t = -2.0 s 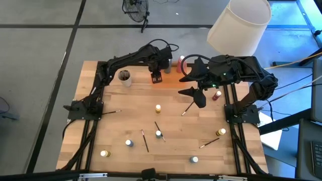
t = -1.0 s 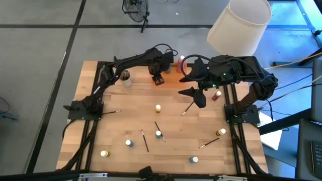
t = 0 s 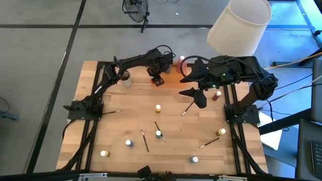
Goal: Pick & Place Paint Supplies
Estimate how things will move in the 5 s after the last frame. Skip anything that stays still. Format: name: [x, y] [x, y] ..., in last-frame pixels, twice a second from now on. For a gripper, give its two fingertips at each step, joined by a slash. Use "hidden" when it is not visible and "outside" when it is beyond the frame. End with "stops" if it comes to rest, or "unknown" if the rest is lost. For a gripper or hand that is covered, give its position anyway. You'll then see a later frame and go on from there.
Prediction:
robot's left gripper: [152, 78]/[154, 82] [153, 80]/[154, 83] [153, 80]/[154, 84] [152, 80]/[155, 85] [151, 79]/[154, 84] [152, 74]/[155, 80] [151, 66]/[154, 73] [138, 69]/[140, 77] [125, 89]/[128, 96] [115, 105]/[116, 113] [118, 110]/[119, 118]
robot's right gripper: [179, 93]/[180, 82] [179, 94]/[180, 83] [179, 94]/[180, 83] [179, 94]/[180, 83] [179, 94]/[180, 83] [179, 93]/[180, 82] [179, 92]/[180, 81] [179, 93]/[180, 82] [182, 109]/[180, 97] [183, 129]/[179, 117] [179, 129]/[178, 117]

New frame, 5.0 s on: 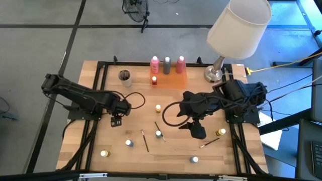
robot's left gripper: [118, 110]/[119, 118] [121, 107]/[123, 114] [123, 105]/[124, 112] [120, 106]/[121, 113] [119, 107]/[121, 113] [120, 108]/[122, 115] [120, 108]/[122, 115] [120, 109]/[122, 115] [120, 109]/[122, 115] [120, 110]/[121, 115] [120, 111]/[121, 115]
robot's right gripper: [179, 129]/[178, 117] [167, 117]/[166, 106] [161, 109]/[161, 99] [159, 109]/[160, 98] [158, 108]/[159, 98] [159, 109]/[159, 99] [159, 111]/[159, 100] stops

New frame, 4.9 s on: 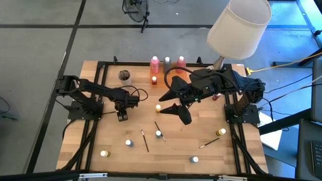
thin black paintbrush: [111, 112] [111, 112] [111, 115] [111, 115] [112, 115] [115, 112] [121, 102] [139, 78] [154, 66] [157, 71] [139, 70]
robot's left gripper: [120, 111]/[121, 115] [120, 112]/[121, 115] [120, 113]/[120, 113] [122, 113]/[122, 113] [122, 113]/[122, 113] [126, 111]/[126, 111] [131, 99]/[131, 99] [146, 74]/[146, 74] [150, 58]/[150, 58] [153, 61]/[153, 61] [126, 49]/[126, 49]
robot's right gripper: [160, 112]/[159, 101] [160, 112]/[159, 101] [160, 112]/[159, 101] [160, 112]/[159, 101] [159, 111]/[159, 100] [159, 111]/[157, 98] [157, 108]/[155, 95] [178, 96]/[174, 81] [172, 81]/[173, 66] [167, 82]/[169, 67] [170, 94]/[170, 78]

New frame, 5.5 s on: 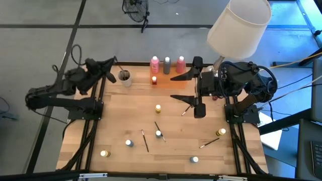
thin black paintbrush: [121, 69] [122, 73] [123, 76] stops
robot's left gripper: [114, 59]/[115, 59] [116, 64]/[116, 64] [118, 67]/[118, 67] [119, 66]/[122, 67] [128, 70]/[130, 73] [128, 76]/[129, 79] [127, 81]/[128, 84] [120, 81]/[120, 85] [114, 81]/[114, 85] stops
robot's right gripper: [170, 96]/[170, 80] [170, 89]/[172, 73] [170, 89]/[171, 74] [170, 89]/[171, 74] [170, 89]/[172, 73] [172, 96]/[176, 84] [165, 103]/[172, 96] [161, 110]/[168, 103] [155, 105]/[162, 101] [154, 108]/[162, 104] [154, 109]/[162, 105]

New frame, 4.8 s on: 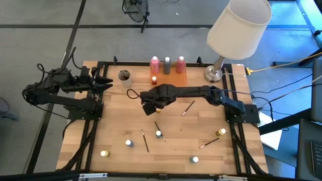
small yellow-orange paint bottle: [158, 109] [158, 109] [158, 109] [158, 109] [158, 109] [158, 109] [158, 109] [158, 109] [159, 108] [163, 108] [170, 104]
robot's left gripper: [114, 81]/[114, 85] [114, 81]/[114, 85] [114, 81]/[114, 85] [114, 81]/[114, 85] [114, 81]/[114, 85] [114, 82]/[114, 86] [114, 82]/[114, 86] [114, 84]/[114, 88] [112, 83]/[111, 88] [107, 84]/[106, 88] [106, 84]/[106, 89]
robot's right gripper: [154, 108]/[162, 105] [154, 108]/[162, 104] [154, 108]/[161, 103] [155, 110]/[162, 105] [155, 109]/[162, 105] [156, 109]/[163, 105] [154, 111]/[161, 107] [154, 111]/[161, 106] [156, 110]/[160, 107] [159, 111]/[163, 109] [165, 101]/[169, 99]

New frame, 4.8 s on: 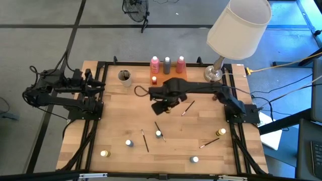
small yellow-orange paint bottle: [168, 109] [173, 97] [178, 85] [182, 78] [180, 79] [178, 79] [177, 80] [176, 80] stops
robot's left gripper: [106, 85]/[106, 89] [106, 81]/[106, 85] [104, 72]/[105, 76] [103, 70]/[104, 74] [104, 73]/[104, 77] [104, 74]/[104, 78] [105, 79]/[104, 83] stops
robot's right gripper: [166, 109]/[170, 106] [168, 87]/[172, 85] [174, 74]/[178, 71] [181, 79]/[185, 77] [178, 78]/[182, 76] [176, 77]/[181, 76] [174, 81]/[178, 80] [174, 83]/[178, 82] [172, 83]/[178, 83] [170, 81]/[176, 80] [172, 79]/[178, 78]

